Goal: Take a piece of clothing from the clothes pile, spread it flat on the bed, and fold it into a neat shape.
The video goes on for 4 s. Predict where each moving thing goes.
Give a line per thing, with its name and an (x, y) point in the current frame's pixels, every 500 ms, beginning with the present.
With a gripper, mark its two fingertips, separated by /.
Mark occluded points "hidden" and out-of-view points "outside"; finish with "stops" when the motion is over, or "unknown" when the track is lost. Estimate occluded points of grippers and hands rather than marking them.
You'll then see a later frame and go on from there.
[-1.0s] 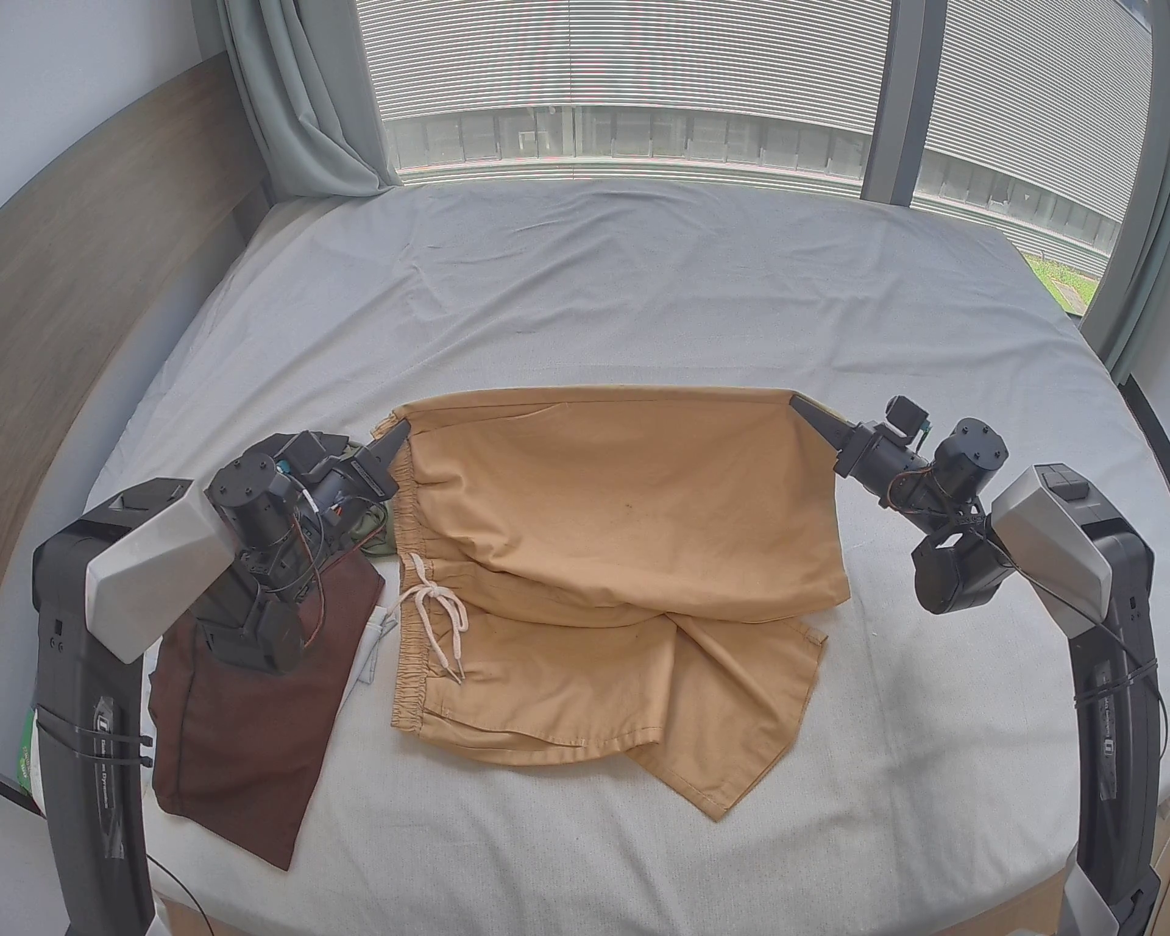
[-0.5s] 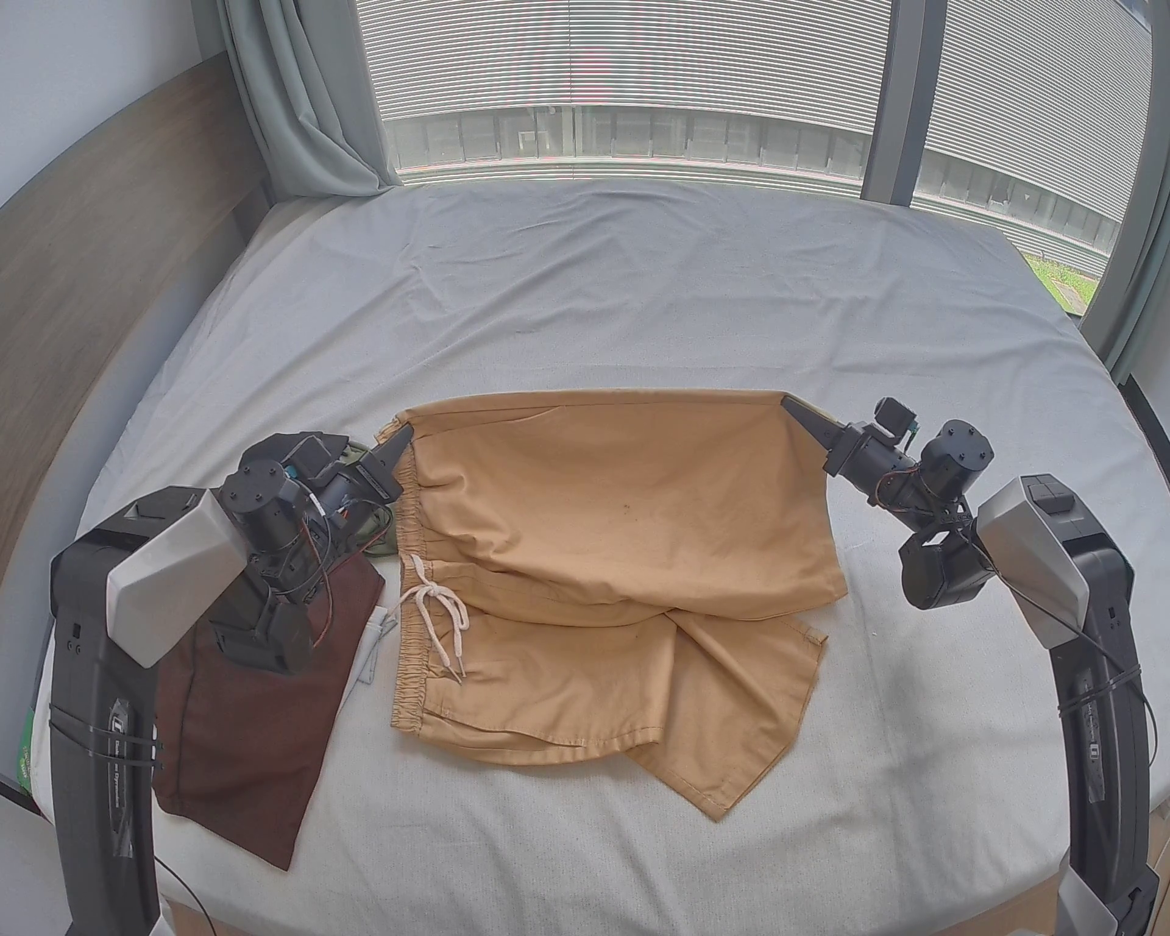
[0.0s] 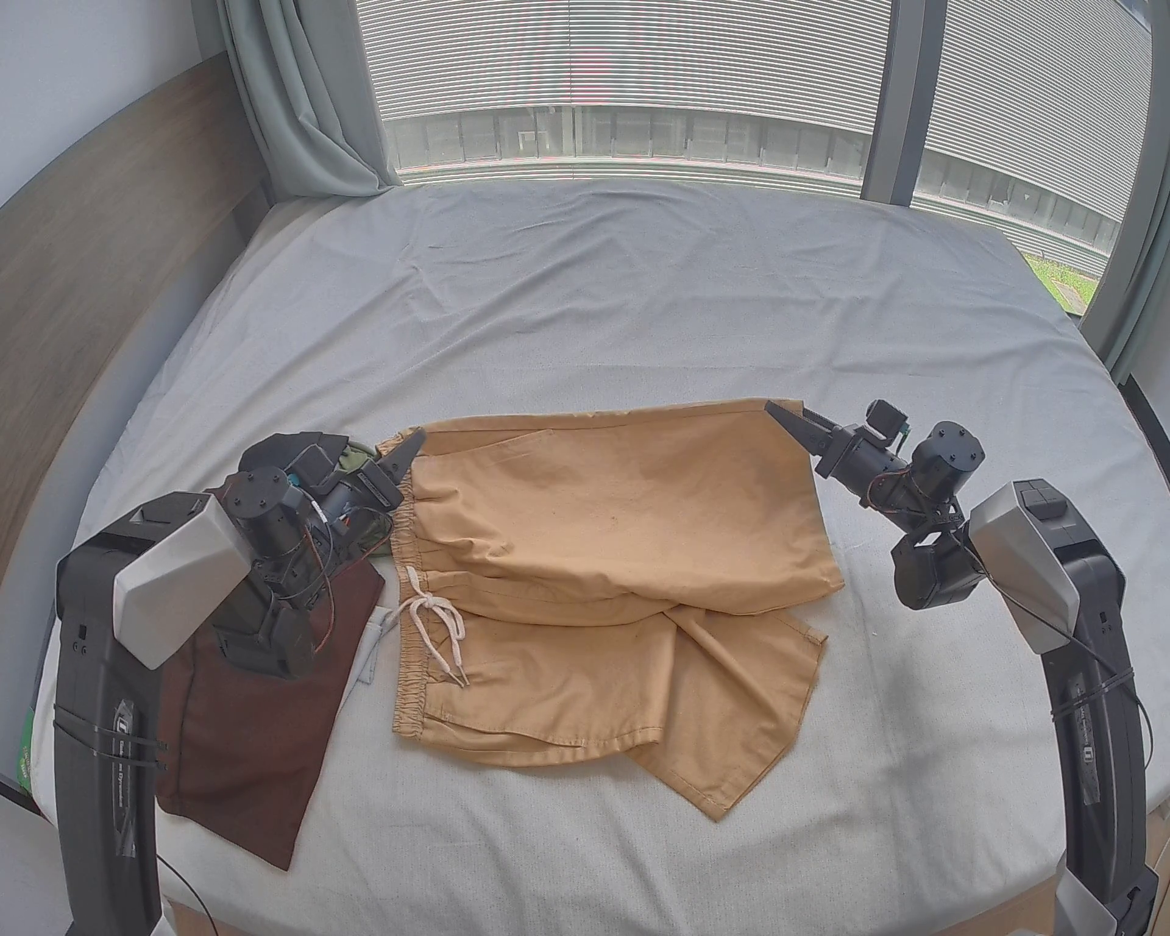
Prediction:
robot's left gripper: (399, 449)/(424, 437) (399, 483)/(442, 458) (371, 510)/(415, 485) (336, 561)/(370, 557) (323, 596)/(365, 623) (344, 633)/(386, 660) (352, 644)/(395, 672) stops
robot's right gripper: (771, 404)/(788, 403) (778, 431)/(800, 433) (796, 475)/(820, 479) (833, 497)/(857, 498) (830, 568)/(859, 559) (829, 609)/(859, 605) (815, 632)/(851, 634) (789, 640)/(828, 642) (804, 636)/(807, 637)

